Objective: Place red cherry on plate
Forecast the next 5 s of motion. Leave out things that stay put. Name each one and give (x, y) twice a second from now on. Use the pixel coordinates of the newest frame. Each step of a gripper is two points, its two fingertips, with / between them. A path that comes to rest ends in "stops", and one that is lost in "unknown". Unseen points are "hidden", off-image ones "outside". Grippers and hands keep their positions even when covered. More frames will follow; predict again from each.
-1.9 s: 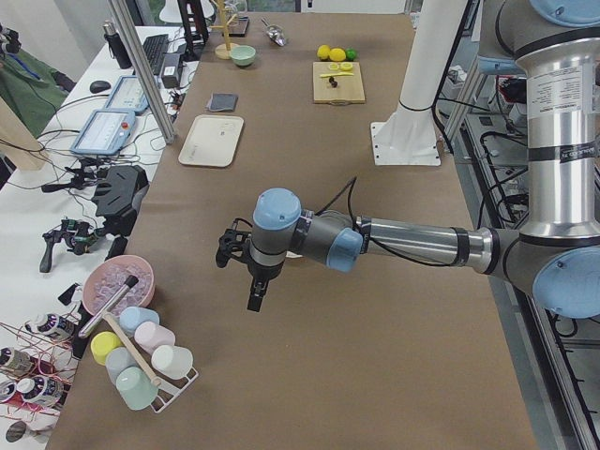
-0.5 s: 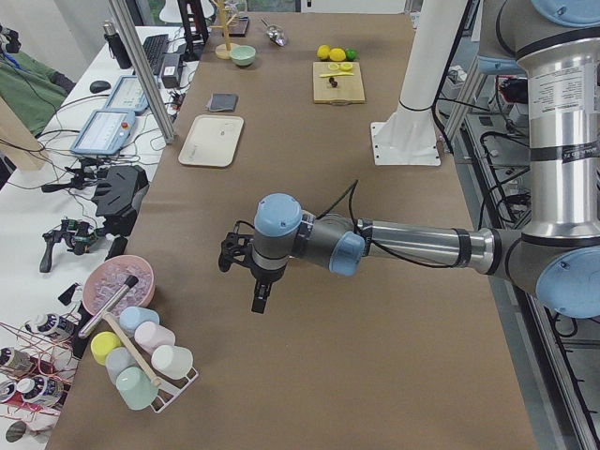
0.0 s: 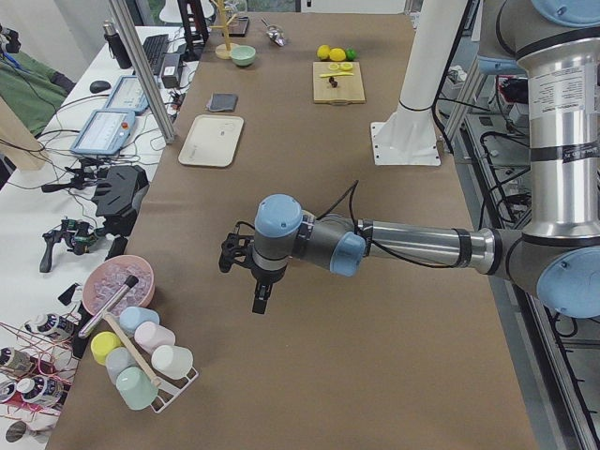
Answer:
robot's left gripper: (259, 308)/(267, 277) (259, 309)/(267, 278) (259, 310)/(267, 278) (259, 310)/(267, 278) (259, 310)/(267, 279) (256, 307)/(265, 276) (248, 298)/(259, 267) (246, 289)/(261, 261) (254, 268)/(267, 243) (269, 262)/(277, 238) (276, 265)/(283, 243)

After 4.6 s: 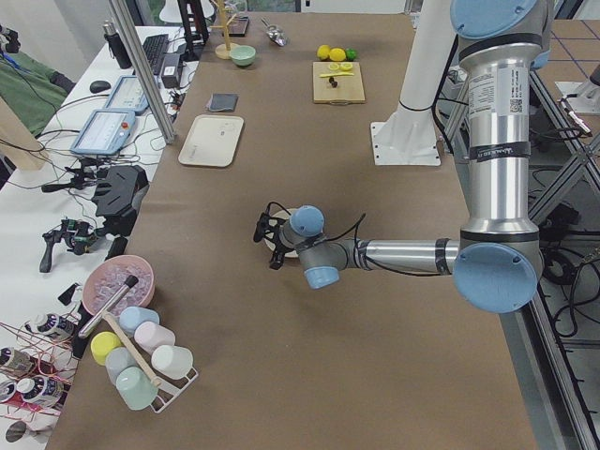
cream round plate: (292, 233) (296, 231) (299, 229) (298, 223) (284, 202) (284, 168) (287, 134) (293, 137) (300, 139) stops
robot's left gripper: (272, 262)/(280, 238) (277, 266)/(283, 245) (283, 262)/(284, 255) (291, 251)/(292, 250) (277, 232)/(277, 230) (259, 188)/(259, 187) (278, 157)/(278, 156) (304, 152)/(303, 151) (304, 156)/(304, 155) (301, 160)/(300, 153) (287, 160)/(287, 140)
robot's right gripper: (308, 8)/(309, 3) (308, 8)/(308, 3) (308, 8)/(308, 3) (308, 8)/(308, 2) (308, 8)/(308, 2) (308, 8)/(307, 2) (301, 7)/(300, 2) (295, 10)/(293, 5) (295, 20)/(294, 15) (300, 29)/(298, 25) (302, 48)/(300, 42)

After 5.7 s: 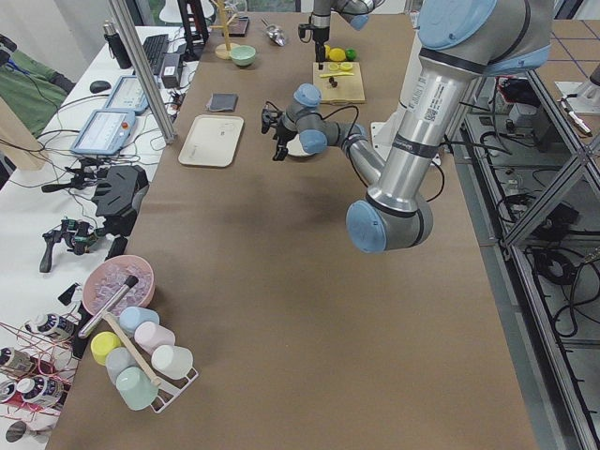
dark red cherry pair: (333, 82) (333, 82) (333, 82) (334, 82) (331, 78) (328, 74) (324, 70) (317, 89) (310, 108) (308, 124) (309, 137)
robot's left gripper: (275, 160)/(275, 141) (273, 161)/(273, 142) (272, 161)/(272, 142) (271, 161)/(271, 142) (270, 161)/(270, 142) (270, 161)/(270, 141) (264, 164)/(265, 145) (248, 177)/(251, 159) (244, 182)/(249, 165) (242, 186)/(247, 168) (238, 195)/(242, 176)
robot's right gripper: (321, 72)/(319, 65) (332, 83)/(328, 75) (334, 85)/(331, 80) (335, 88)/(332, 82) (335, 89)/(333, 84) (333, 86)/(331, 83) (325, 74)/(323, 72) (311, 86)/(311, 84) (305, 114)/(305, 112) (308, 132)/(307, 129) (308, 138)/(307, 135)

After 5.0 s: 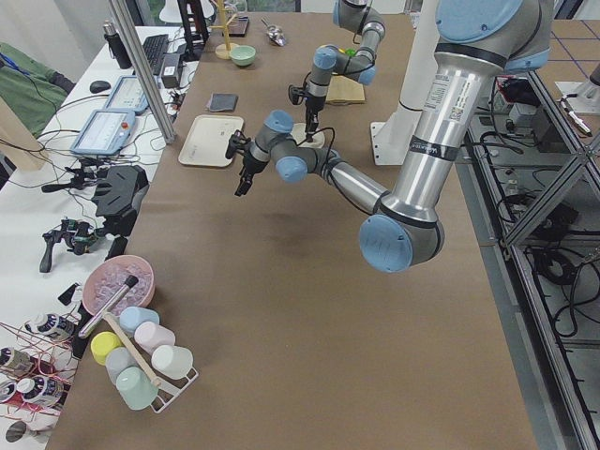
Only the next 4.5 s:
robot's left gripper: (237, 195)/(242, 177) (231, 220)/(237, 202) (230, 267)/(242, 245) (220, 310)/(237, 282) (234, 329)/(248, 296) (237, 323)/(249, 291) (236, 320)/(247, 287) stops
robot's right gripper: (308, 138)/(307, 134) (308, 125)/(305, 115) (301, 85)/(300, 74) (295, 46)/(293, 35) (303, 11)/(302, 3) (314, 5)/outside stops

